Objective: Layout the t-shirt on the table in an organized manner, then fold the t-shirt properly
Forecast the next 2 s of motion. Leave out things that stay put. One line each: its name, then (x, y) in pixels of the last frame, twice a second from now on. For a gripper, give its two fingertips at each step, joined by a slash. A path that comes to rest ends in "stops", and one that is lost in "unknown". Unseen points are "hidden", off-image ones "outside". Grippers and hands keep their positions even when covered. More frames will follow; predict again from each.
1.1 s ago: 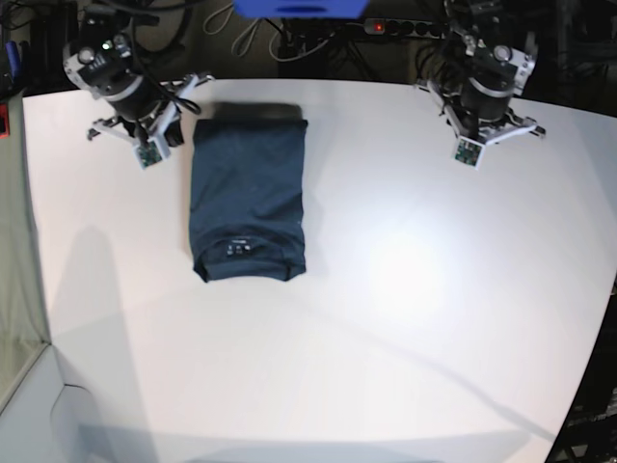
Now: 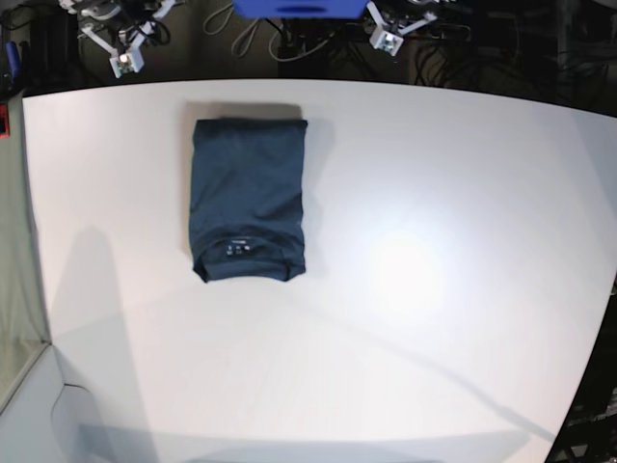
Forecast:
robot's left gripper: (359, 19)/(359, 19) (375, 10)/(375, 10) (388, 26)/(387, 26) (413, 62)/(413, 62) (396, 50)/(396, 50)
robot's right gripper: (159, 39)/(158, 39) (208, 3)/(207, 3) outside (245, 18)/(245, 18) (169, 25)/(168, 25)

